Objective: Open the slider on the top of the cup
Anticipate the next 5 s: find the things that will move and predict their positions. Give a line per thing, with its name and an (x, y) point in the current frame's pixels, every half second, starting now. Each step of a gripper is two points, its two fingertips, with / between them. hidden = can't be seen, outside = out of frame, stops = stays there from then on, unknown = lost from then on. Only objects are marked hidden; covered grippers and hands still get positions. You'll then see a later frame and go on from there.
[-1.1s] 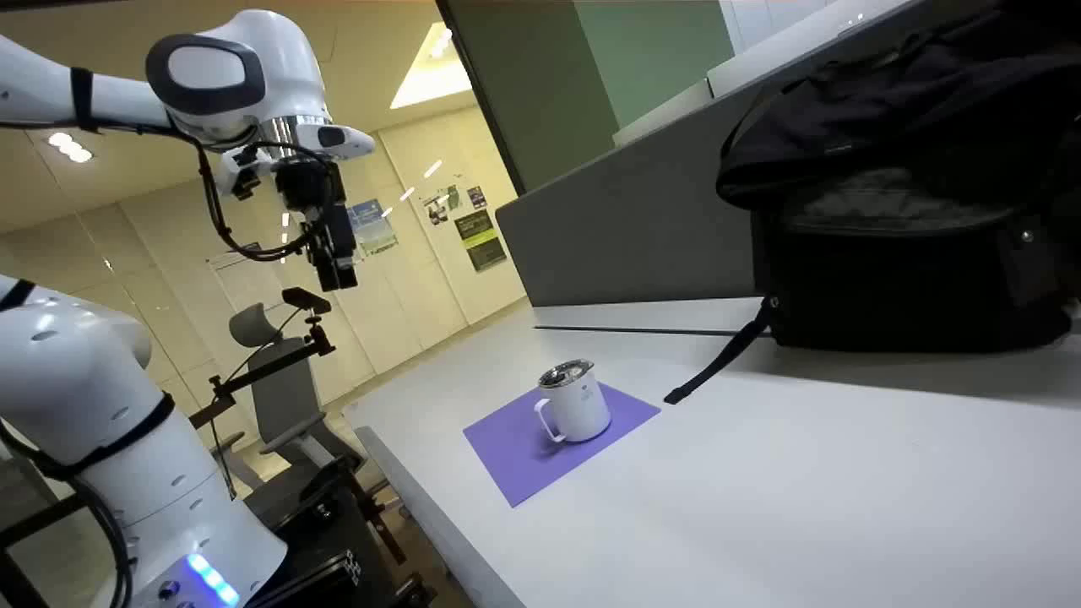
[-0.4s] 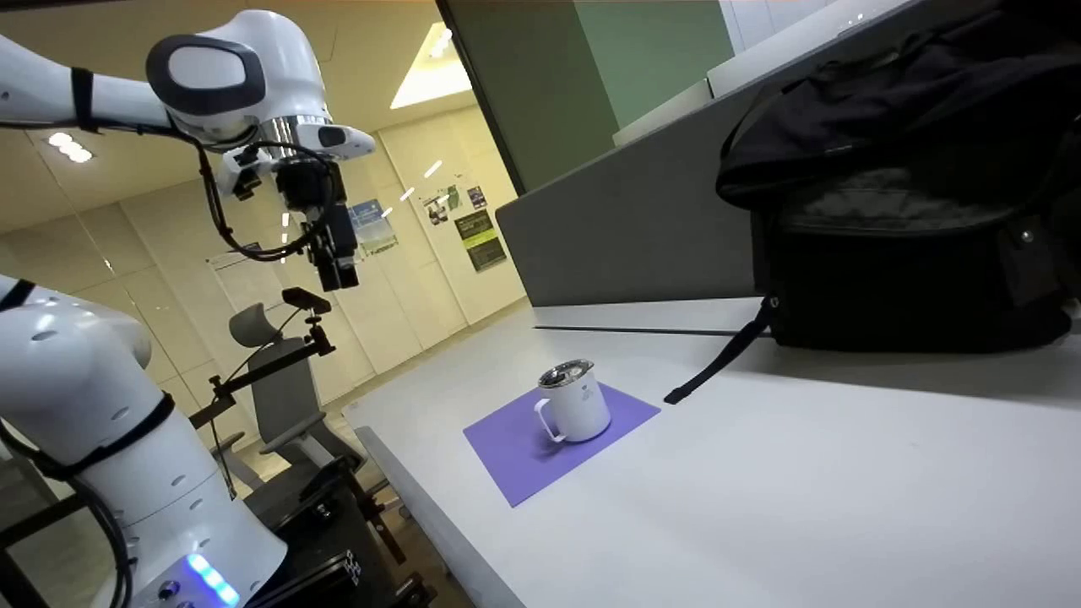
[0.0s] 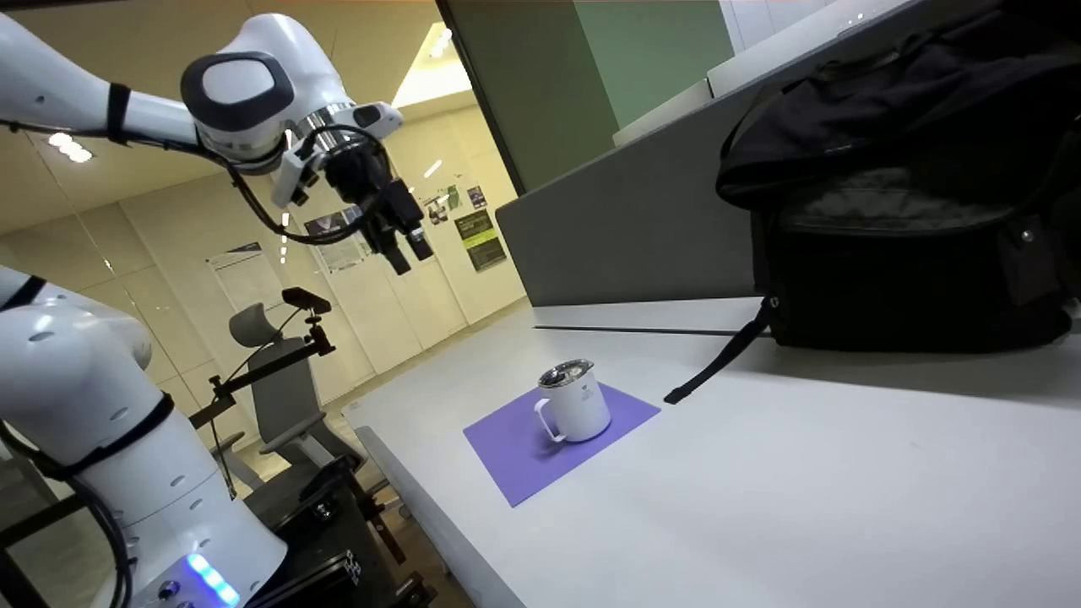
black robot gripper: (404, 272)/(426, 257) (504, 299)/(517, 288) (542, 351)/(547, 346) (544, 351)/(551, 346) (550, 358)/(557, 353) (555, 364)/(562, 360) (557, 369)/(563, 365) (550, 370)/(555, 367) (548, 374)/(553, 370) (553, 378)/(558, 375) (559, 375)/(564, 372)

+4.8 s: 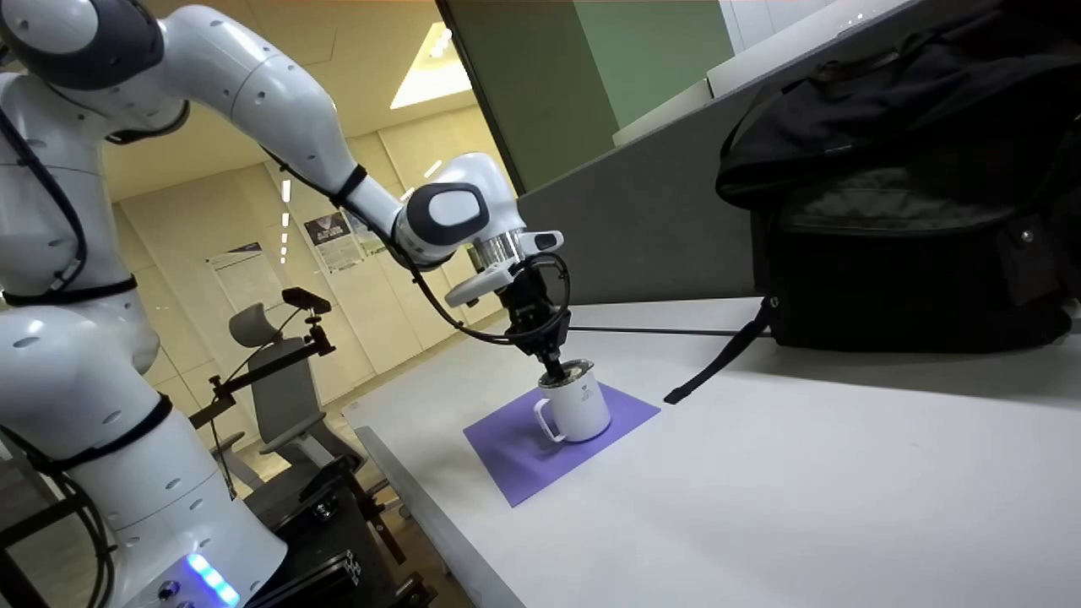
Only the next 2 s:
black robot gripper: (557, 378)/(562, 375) (561, 368)/(566, 365) (564, 323)/(571, 317) (550, 310)/(577, 297) (542, 302)/(581, 285)

